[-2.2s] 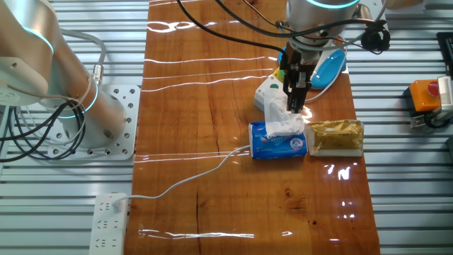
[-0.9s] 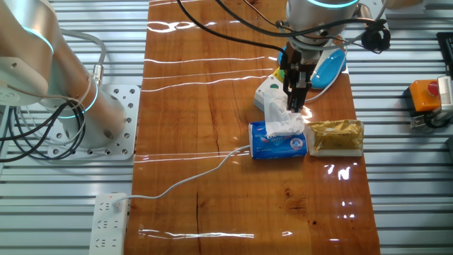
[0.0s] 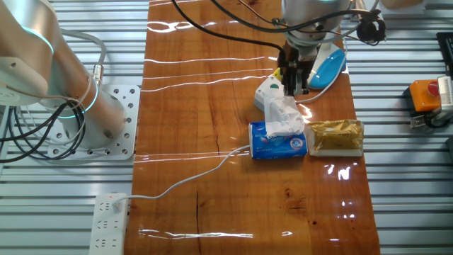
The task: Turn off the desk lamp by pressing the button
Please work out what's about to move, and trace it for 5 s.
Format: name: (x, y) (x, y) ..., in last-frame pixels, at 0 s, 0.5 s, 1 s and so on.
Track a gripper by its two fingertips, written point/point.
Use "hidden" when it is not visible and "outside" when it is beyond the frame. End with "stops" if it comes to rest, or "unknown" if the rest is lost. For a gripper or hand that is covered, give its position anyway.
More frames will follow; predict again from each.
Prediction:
gripper: (288, 92)/(289, 98) (288, 95)/(288, 95) (288, 92)/(288, 92) (289, 84)/(289, 84) (299, 72)/(299, 72) (316, 60)/(316, 60) (313, 63)/(313, 63) (312, 66)/(312, 66) stops

